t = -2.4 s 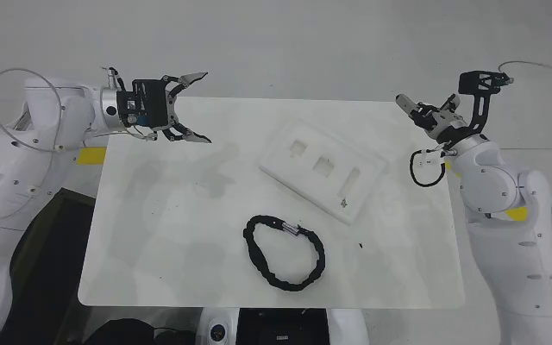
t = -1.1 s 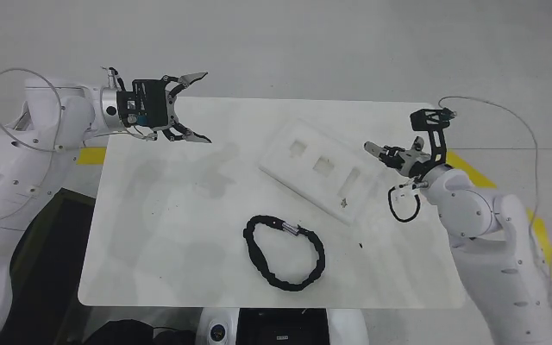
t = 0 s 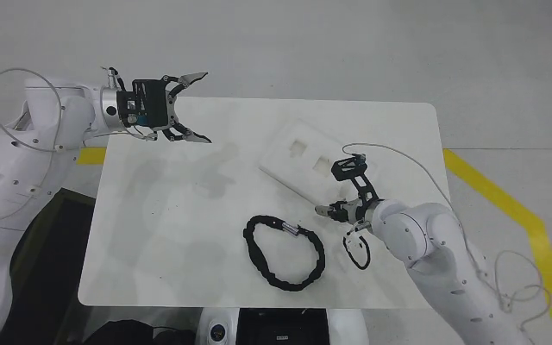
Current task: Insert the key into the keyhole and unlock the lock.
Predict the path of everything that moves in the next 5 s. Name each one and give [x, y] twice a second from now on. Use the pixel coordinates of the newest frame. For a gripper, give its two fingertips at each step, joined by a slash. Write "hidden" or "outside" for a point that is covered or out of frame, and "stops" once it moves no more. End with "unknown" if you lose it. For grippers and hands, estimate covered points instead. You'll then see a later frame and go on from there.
small metal key: hidden hidden hidden hidden [354, 174] [370, 161] [385, 157] stops
white foam block: [324, 170] [323, 170] [321, 170] [321, 163] [321, 155] stops
robot's left gripper: [207, 74]/[209, 146] [207, 74]/[209, 146] [207, 74]/[209, 146] [207, 74]/[209, 146] [207, 74]/[209, 146] [207, 74]/[209, 146] [234, 119]/[223, 184] [261, 172]/[238, 228] [280, 196]/[252, 247] [282, 197]/[254, 248] [287, 206]/[259, 254]
robot's right gripper: [313, 210]/[358, 196] [326, 203]/[345, 197] [335, 202]/[343, 200] [349, 187]/[349, 187] [356, 171]/[357, 171] [376, 158]/[376, 158] [393, 154]/[393, 154] stops

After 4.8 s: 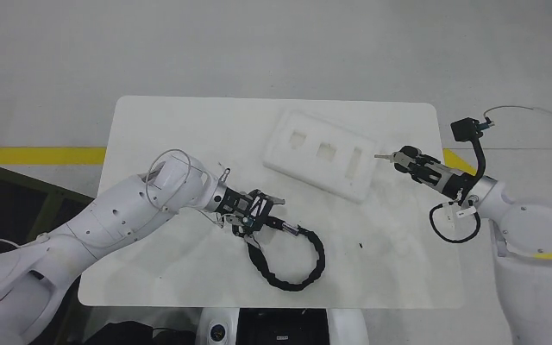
small metal key: [385, 157] [385, 157] [385, 157] [385, 157] [385, 157] [362, 176] [340, 195] [323, 200] [309, 196] stops
black chain lock: [285, 253] [285, 253] [285, 253] [285, 253] [285, 253] [285, 245] [285, 237] [286, 232] stops
robot's left gripper: [282, 199]/[255, 249] [290, 204]/[264, 251] [294, 207]/[272, 247] [295, 216]/[280, 242] [293, 220]/[283, 238] [296, 225]/[295, 228] [293, 208]/[293, 210] [293, 194]/[293, 196] stops
robot's right gripper: [393, 154]/[393, 154] [393, 154]/[393, 154] [393, 154]/[393, 154] [393, 154]/[393, 154] [393, 154]/[393, 154] [391, 155]/[392, 155] [357, 185]/[357, 185] [319, 198]/[319, 198] [314, 192]/[314, 192] [312, 191]/[312, 191] [309, 192]/[310, 191]

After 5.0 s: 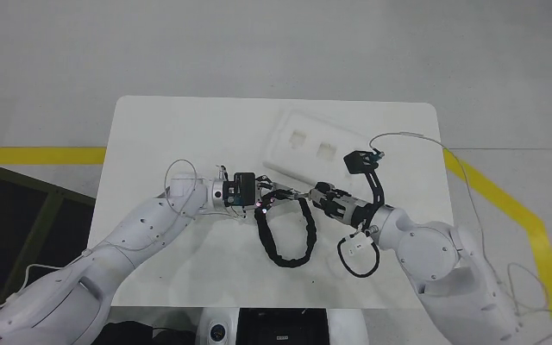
small metal key: [304, 196] [301, 196] [298, 197] [299, 197] [303, 199] [304, 201] [304, 202] [304, 204] [304, 206] [302, 208] [299, 208]
robot's left gripper: [293, 195]/[293, 198] [293, 195]/[293, 198] [293, 195]/[293, 198] [294, 195]/[293, 198] [292, 201]/[292, 204] [291, 199]/[291, 202] [292, 202]/[291, 205] stops
robot's right gripper: [309, 192]/[310, 191] [305, 196]/[306, 196] [298, 196]/[299, 196] [290, 199]/[320, 185] [310, 222]/[330, 170] [317, 229]/[334, 170] [317, 231]/[328, 167] [309, 224]/[312, 182] [306, 210]/[307, 194] [300, 215]/[300, 210] [294, 213]/[295, 212]

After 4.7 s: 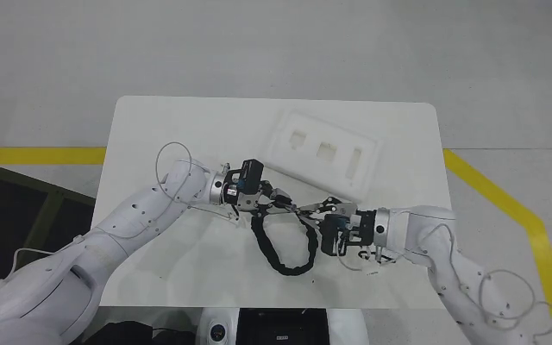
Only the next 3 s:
small metal key: [301, 210] [298, 207] [299, 202] [278, 187] stops
black chain lock: [285, 237] [285, 237] [285, 236] [275, 227] stops
robot's left gripper: [291, 206]/[290, 209] [290, 206]/[290, 209] [289, 204]/[288, 207] [262, 185]/[261, 188] [256, 163]/[256, 202] [243, 112]/[244, 171] [225, 88]/[229, 150]
robot's right gripper: [297, 215]/[298, 211] [292, 211]/[292, 210] [286, 217]/[299, 191] [303, 219]/[331, 170] [313, 212]/[344, 166] [339, 169]/[377, 131] [375, 127]/[422, 96]

